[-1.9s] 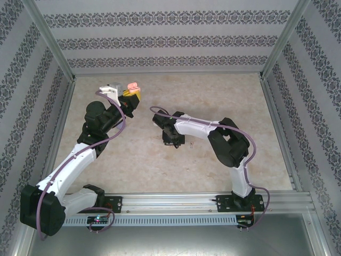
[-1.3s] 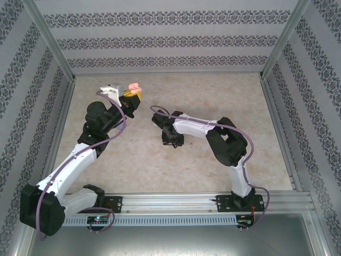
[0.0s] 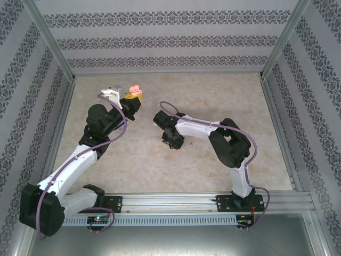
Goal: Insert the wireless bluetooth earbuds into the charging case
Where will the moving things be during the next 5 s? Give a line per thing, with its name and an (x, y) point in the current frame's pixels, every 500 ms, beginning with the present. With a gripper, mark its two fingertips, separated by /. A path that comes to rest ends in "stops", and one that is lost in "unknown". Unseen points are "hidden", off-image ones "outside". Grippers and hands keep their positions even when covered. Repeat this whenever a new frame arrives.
pink round charging case: (135, 90) (135, 90) (136, 91) (137, 91) (138, 91) (142, 96) (149, 107) (157, 114) (161, 108) (163, 104) (163, 104)
robot's left gripper: (138, 94)/(140, 95) (138, 94)/(140, 95) (139, 94)/(141, 95) (140, 95)/(142, 96) (140, 95)/(142, 96) (142, 97)/(145, 98) (146, 117)/(148, 119) (158, 117)/(159, 119) (165, 107)/(166, 110) stops
robot's right gripper: (170, 143)/(175, 146) (171, 143)/(175, 146) (172, 142)/(176, 145) (173, 142)/(177, 144) (172, 140)/(174, 141) (174, 133)/(176, 133) (178, 117)/(180, 117) (176, 98)/(179, 98) (170, 94)/(172, 93) (168, 98)/(170, 98) (165, 100)/(167, 100)

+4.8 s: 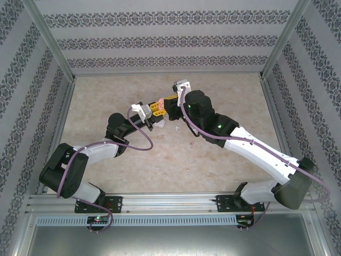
pink round charging case: (163, 104) (163, 103) (163, 103) (163, 103) (163, 102) (161, 101) (157, 103) (156, 105) stops
pink earbud: hidden hidden hidden hidden hidden (159, 104) (155, 106) (154, 108) stops
robot's left gripper: (165, 106)/(166, 108) (165, 105)/(167, 108) (165, 105)/(167, 108) (165, 106)/(167, 109) (165, 104)/(167, 107) (163, 103)/(165, 105) (158, 106)/(160, 109) stops
robot's right gripper: (166, 100)/(168, 99) (165, 101)/(167, 101) (164, 102)/(165, 101) (161, 106)/(163, 104) (161, 103)/(173, 98) (192, 105)/(204, 108) (190, 137)/(201, 140) (190, 141)/(197, 143) stops

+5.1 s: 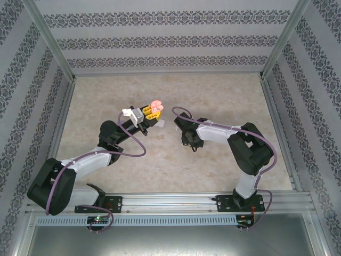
pink round charging case: (157, 106) (156, 106) (157, 105) (161, 104) (163, 103) (163, 102) (162, 101) (162, 100) (163, 100) (164, 100) (165, 102)
pink earbud: (155, 109) (154, 109) (155, 108) (158, 107) (161, 106) (161, 105) (161, 104) (161, 104) (161, 103) hidden hidden
robot's left gripper: (158, 108)/(160, 111) (158, 109)/(159, 111) (159, 107)/(160, 110) (162, 106)/(163, 110) (165, 106)/(167, 109) (165, 104)/(166, 107) (165, 103)/(166, 107) (165, 103)/(166, 106) stops
robot's right gripper: (190, 142)/(194, 143) (192, 141)/(194, 141) (188, 113)/(191, 114) (186, 90)/(189, 90) (171, 94)/(174, 95) (168, 96)/(171, 96) (166, 96)/(169, 96) (166, 96)/(168, 97) (166, 97)/(168, 97) (163, 100)/(168, 100) (171, 97)/(182, 98)

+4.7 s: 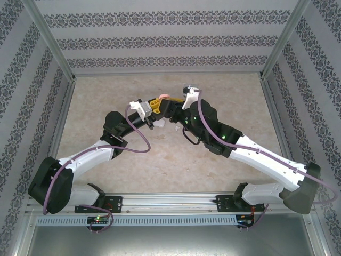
pink round charging case: (164, 100) (166, 104) (168, 108) (169, 114) (164, 111) hidden hidden hidden (139, 126) stops
robot's left gripper: (166, 102)/(167, 105) (165, 101)/(167, 104) (169, 110)/(170, 113) (170, 113)/(172, 116) (164, 112)/(166, 114) (143, 118)/(145, 118) (142, 125)/(144, 124) (138, 128)/(143, 126) (132, 124)/(140, 123) (120, 105)/(130, 103) (109, 102)/(122, 98)
robot's right gripper: (161, 101)/(170, 101) (182, 91)/(191, 93) (171, 88)/(171, 88) (172, 107)/(173, 107) (200, 126)/(202, 127) (194, 132)/(197, 133) (183, 128)/(187, 129) (172, 122)/(182, 124) (168, 119)/(180, 121) (159, 118)/(172, 121) (153, 117)/(166, 120)

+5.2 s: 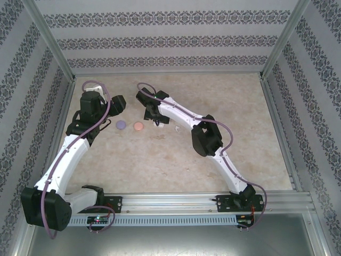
white charging case: (159, 123) (159, 123) hidden hidden hidden hidden hidden (160, 107) (162, 107) (163, 108) (165, 109)
robot's left gripper: (109, 103)/(122, 99) (107, 103)/(121, 99) (108, 105)/(122, 100) (113, 110)/(126, 105) (124, 115)/(134, 113) (142, 111)/(148, 112) (155, 111)/(160, 113) (159, 110)/(162, 111) (161, 111)/(163, 112) (162, 109)/(163, 110) (164, 112)/(165, 113)
robot's right gripper: (152, 118)/(165, 120) (155, 122)/(167, 124) (155, 122)/(166, 124) (156, 122)/(163, 123) (157, 107)/(166, 110) (166, 106)/(172, 114) (161, 104)/(166, 113) (159, 105)/(164, 114) (159, 105)/(163, 113) (160, 100)/(166, 112) (178, 103)/(188, 107)

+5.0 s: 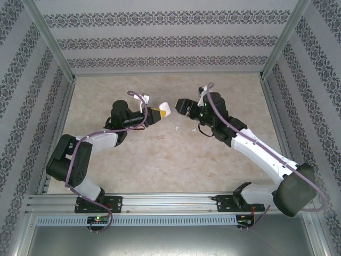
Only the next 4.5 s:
white charging case: (165, 109) (167, 113) (168, 113) (169, 113) (172, 113) (173, 113) (174, 113) (176, 111) (180, 110) (178, 113)
robot's left gripper: (164, 112)/(165, 113) (168, 117)/(169, 118) (167, 117)/(168, 118) (168, 116)/(168, 117) (172, 117)/(172, 118) (173, 116)/(173, 117) (174, 116)/(174, 117) (174, 112)/(176, 116) (168, 97)/(174, 104) (170, 106)/(173, 111)
robot's right gripper: (178, 103)/(189, 106) (169, 116)/(178, 113) (176, 113)/(184, 112) (180, 116)/(186, 115) (177, 116)/(180, 115) (178, 113)/(180, 113) (179, 114)/(180, 114) (180, 113)/(180, 113) (184, 113)/(184, 113) (184, 115)/(184, 115)

